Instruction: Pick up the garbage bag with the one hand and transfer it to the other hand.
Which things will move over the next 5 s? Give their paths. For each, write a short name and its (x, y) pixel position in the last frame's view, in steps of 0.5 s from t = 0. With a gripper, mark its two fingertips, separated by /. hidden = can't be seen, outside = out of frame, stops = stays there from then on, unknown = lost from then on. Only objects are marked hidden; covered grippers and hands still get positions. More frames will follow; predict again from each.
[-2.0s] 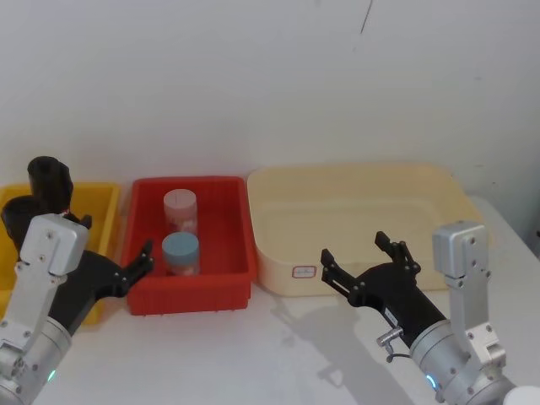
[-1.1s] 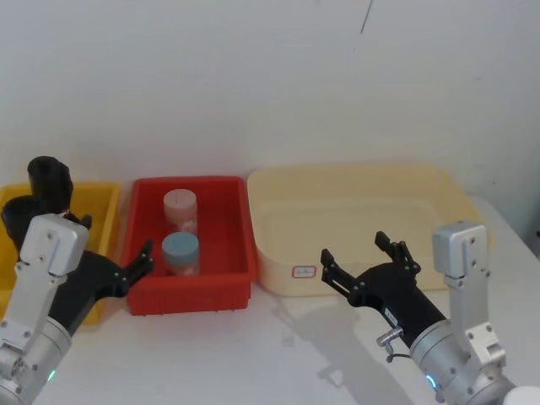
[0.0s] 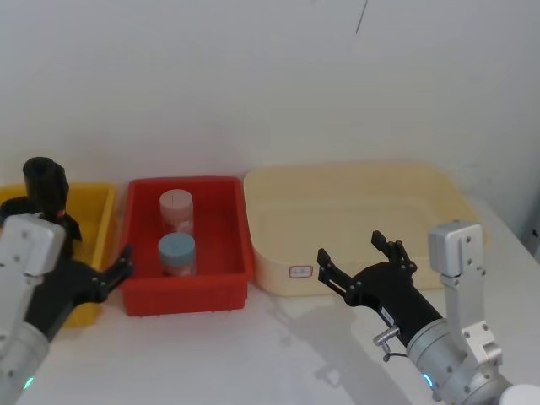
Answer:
black garbage bag roll: (32, 250) (32, 250) (32, 250) (32, 247) (35, 246) (36, 248) (42, 249) (62, 218) (91, 129) (149, 89) (202, 105)
left gripper: (66, 224)/(128, 247) (2, 230)/(68, 247) (0, 231)/(39, 249) (0, 213)/(35, 230) (7, 209)/(56, 226) (17, 209)/(76, 226) (32, 217)/(67, 230) (51, 180)/(85, 192) (74, 91)/(113, 102) (132, 47)/(170, 59) (186, 61)/(222, 74)
right gripper: (322, 252)/(376, 235) (322, 252)/(376, 235) (322, 252)/(376, 235) (322, 252)/(376, 235) (322, 252)/(376, 235) (322, 252)/(376, 235) (322, 252)/(376, 235) (326, 253)/(380, 235) (326, 253)/(380, 235) (322, 246)/(376, 227) (307, 231)/(360, 208)

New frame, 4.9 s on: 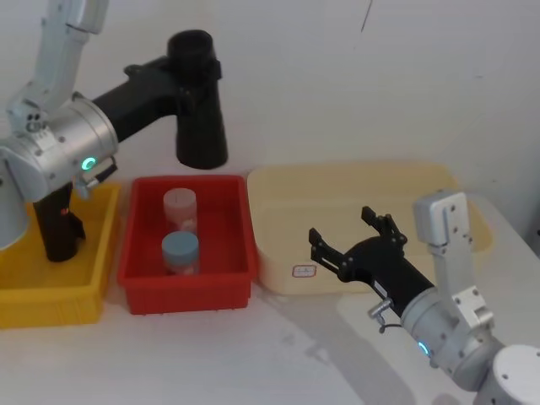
black garbage bag roll: (197, 100) (220, 126) (241, 147) (257, 155) (265, 159) (267, 159) (276, 158) (297, 170) (300, 220) (296, 224) (296, 224)
left gripper: (181, 56)/(218, 68) (208, 82)/(240, 95) (234, 105)/(261, 117) (252, 112)/(276, 125) (260, 118)/(286, 132) (263, 119)/(289, 134) (256, 116)/(292, 136) (231, 116)/(275, 133) (191, 114)/(234, 131) (176, 114)/(219, 131) (172, 115)/(216, 131)
right gripper: (313, 233)/(366, 211) (283, 223)/(334, 198) (254, 214)/(303, 187) (238, 208)/(284, 181) (238, 196)/(279, 173) (248, 185)/(275, 171) (254, 183)/(282, 170) (276, 184)/(305, 172) (283, 186)/(322, 174) (273, 181)/(320, 171) (274, 155)/(324, 143)

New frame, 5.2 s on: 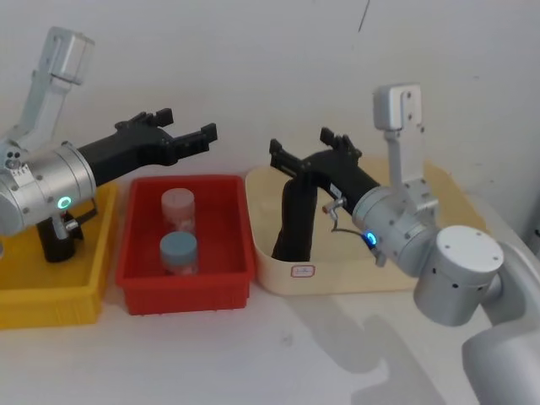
left gripper: (170, 115)/(214, 132) (147, 134)/(195, 147) (119, 157)/(170, 168) (111, 165)/(162, 175) (106, 168)/(158, 178) (101, 170)/(153, 179) stops
right gripper: (274, 144)/(325, 132) (256, 133)/(306, 120) (214, 181)/(262, 165) (173, 228)/(221, 208) (153, 249)/(201, 225) (172, 245)/(221, 218) (196, 238)/(246, 206) (194, 244)/(243, 212) (186, 251)/(235, 220) (170, 261)/(218, 229) (157, 267)/(205, 234)

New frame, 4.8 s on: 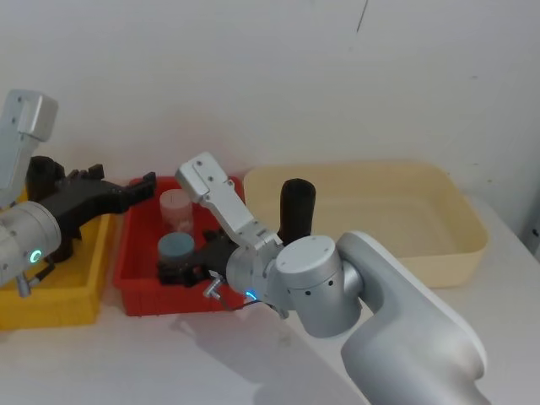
small jar with blue lid: (179, 257) (175, 256) (170, 256) (171, 250) (194, 219) (242, 166) (292, 166) (324, 213) stops
right gripper: (160, 267)/(208, 235) (153, 267)/(200, 234) (154, 262)/(186, 241) (155, 252)/(185, 235) (180, 214)/(211, 202) (229, 161)/(263, 151) (265, 130)/(306, 120) (269, 142)/(318, 131) (257, 169)/(306, 158) (245, 194)/(293, 183) (231, 218)/(280, 204)

